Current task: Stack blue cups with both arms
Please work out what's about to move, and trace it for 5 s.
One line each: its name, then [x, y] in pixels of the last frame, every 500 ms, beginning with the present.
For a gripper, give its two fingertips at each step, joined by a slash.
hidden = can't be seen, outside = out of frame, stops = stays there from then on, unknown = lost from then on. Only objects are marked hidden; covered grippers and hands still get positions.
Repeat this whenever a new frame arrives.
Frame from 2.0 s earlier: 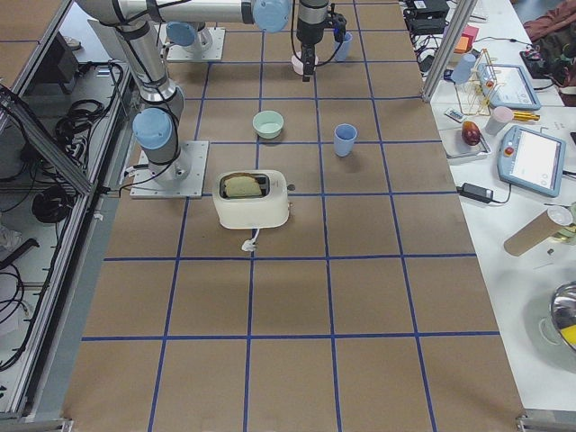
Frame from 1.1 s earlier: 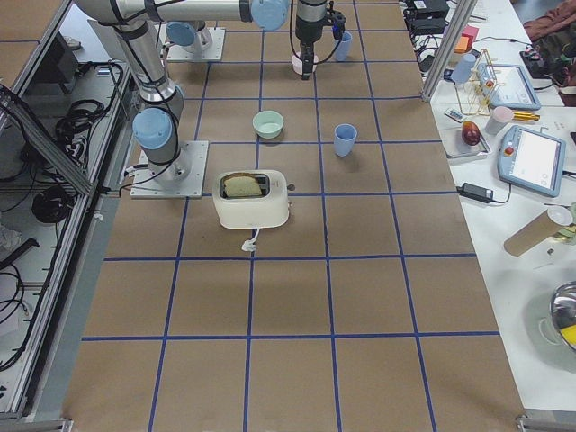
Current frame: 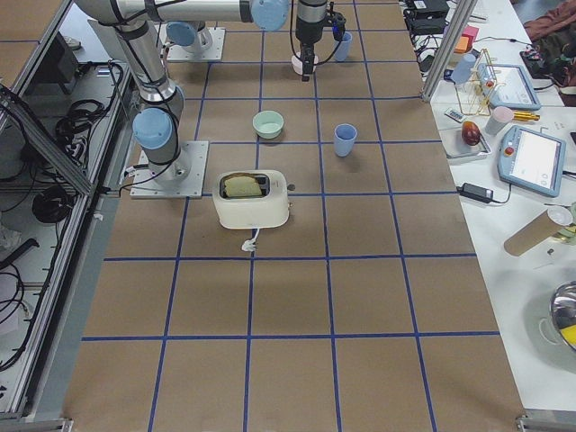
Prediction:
robot's left gripper: outside outside outside [339, 3]/[341, 14] [350, 24]/[352, 36] [345, 35]/[347, 46] [345, 42]/[346, 46] [346, 41]/[346, 41] [344, 47]/[344, 48] [334, 66]/[334, 67] [335, 77]/[335, 78]
robot's right gripper: [304, 62]/[305, 81] [304, 62]/[306, 81] [314, 73]/[317, 92] [340, 105]/[345, 125] [352, 119]/[358, 139] [348, 129]/[354, 150] [344, 133]/[349, 154] [342, 136]/[347, 156] [342, 142]/[344, 152] [342, 144]/[343, 145] [347, 138]/[348, 140]

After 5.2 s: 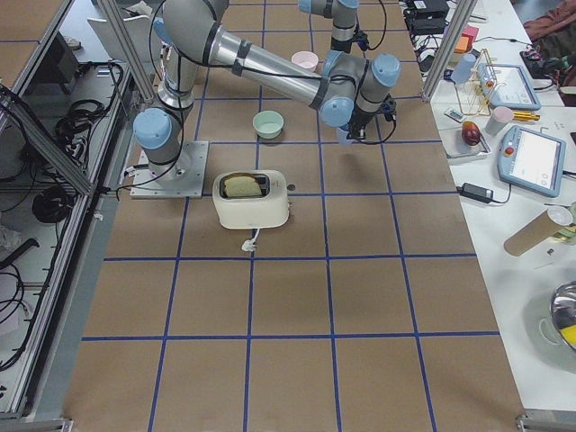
blue cup: [347, 130] [347, 127] [339, 103] [331, 75] [329, 65] [332, 67] [335, 68] [335, 70] [334, 74] stops
robot's left gripper: [337, 80]/[337, 81] [335, 79]/[337, 82] [327, 42]/[332, 54] outside/[307, 12] outside/[307, 2] outside stops
robot's right gripper: [348, 137]/[349, 138] [347, 133]/[348, 134] [345, 119]/[345, 120] [333, 79]/[333, 80] [330, 63]/[331, 63] [337, 67]/[337, 68] [336, 68]/[336, 69] [335, 71]/[335, 72] [336, 68]/[336, 77] [338, 59]/[340, 76] [337, 69]/[342, 88]

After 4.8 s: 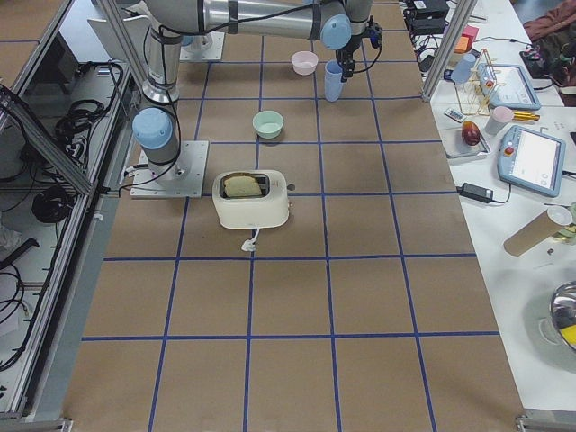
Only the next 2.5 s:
robot's right gripper: [339, 63]/[343, 81] [323, 73]/[328, 92] [307, 72]/[310, 91] [302, 72]/[305, 89] [303, 62]/[306, 80] [303, 61]/[307, 79]

